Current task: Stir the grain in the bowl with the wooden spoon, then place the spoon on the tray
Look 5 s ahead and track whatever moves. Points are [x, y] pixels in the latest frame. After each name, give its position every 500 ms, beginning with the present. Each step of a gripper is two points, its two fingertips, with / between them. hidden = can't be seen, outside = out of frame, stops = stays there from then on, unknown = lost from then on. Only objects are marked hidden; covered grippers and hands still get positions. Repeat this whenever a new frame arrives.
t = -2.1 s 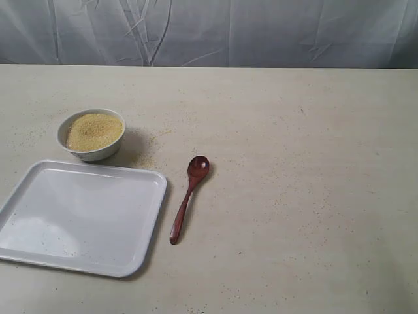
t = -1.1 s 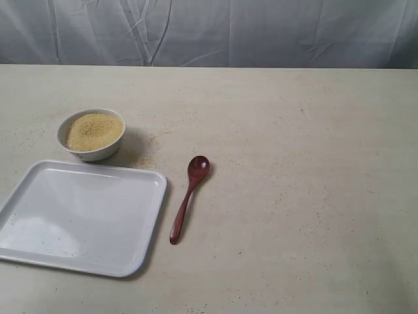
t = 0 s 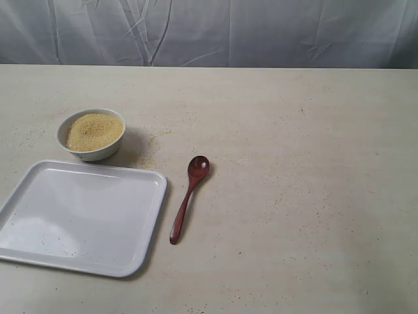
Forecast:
dark red wooden spoon: [189, 195] [189, 195] [189, 195] [189, 195] [189, 195] [189, 195] [190, 195] [191, 195] [191, 195] [191, 189] [185, 163]
robot's right gripper: outside outside [394, 184]/[394, 184] [262, 200]/[262, 200] [172, 204]/[186, 203] [173, 201]/[200, 201] [184, 206]/[188, 206] [193, 207]/[193, 207] [201, 173]/[201, 173] [176, 207]/[197, 208] [165, 147]/[175, 146]

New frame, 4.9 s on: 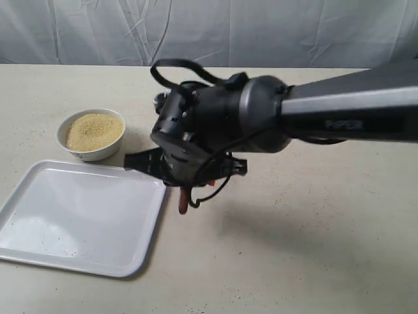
dark red wooden spoon: [191, 166] [160, 149] [130, 131] [115, 126] [112, 127] [112, 128] [112, 128] [112, 128] [112, 127] [110, 125] [107, 102]
robot's right gripper: [180, 182]/[190, 182] [140, 114]/[146, 106] [127, 118]/[126, 109] [134, 127]/[131, 113] [132, 107]/[129, 73] [121, 105]/[122, 104] [121, 22]/[121, 22] [134, 114]/[135, 116] [155, 121]/[161, 141] [134, 105]/[140, 125] [141, 92]/[142, 96]

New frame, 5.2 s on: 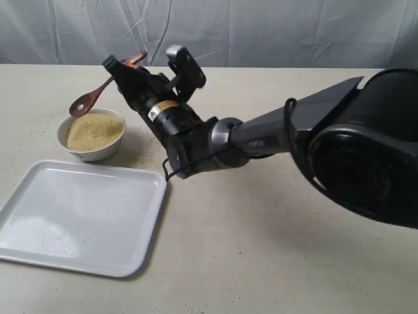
dark red wooden spoon: [104, 86] [111, 78] [107, 88] [99, 92] [94, 101] [76, 94] [99, 85] [103, 84] [105, 89] [96, 103] [92, 101]
robot's right gripper: [123, 67]/[126, 70] [113, 60]/[118, 59] [95, 76]/[100, 75] [93, 76]/[98, 75] [85, 77]/[90, 76] [69, 70]/[74, 69] [91, 67]/[96, 66] [95, 78]/[99, 77] [99, 72]/[103, 70] [71, 45]/[76, 44] [82, 62]/[87, 61]

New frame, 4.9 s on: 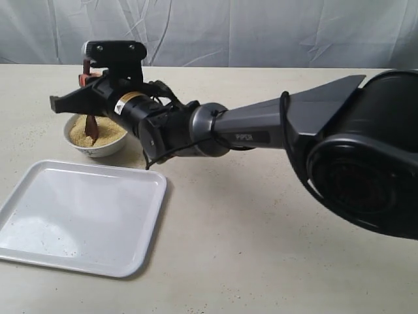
dark red wooden spoon: [89, 103] [103, 92] [91, 82] [83, 104] [95, 187] [101, 221] stops
robot's right gripper: [82, 78]/[87, 77] [96, 72]/[101, 71] [84, 29]/[90, 29] [61, 82]/[67, 80] [59, 184]/[63, 181] [75, 202]/[96, 178] [118, 119]/[119, 119] [271, 103]/[271, 102] outside outside outside

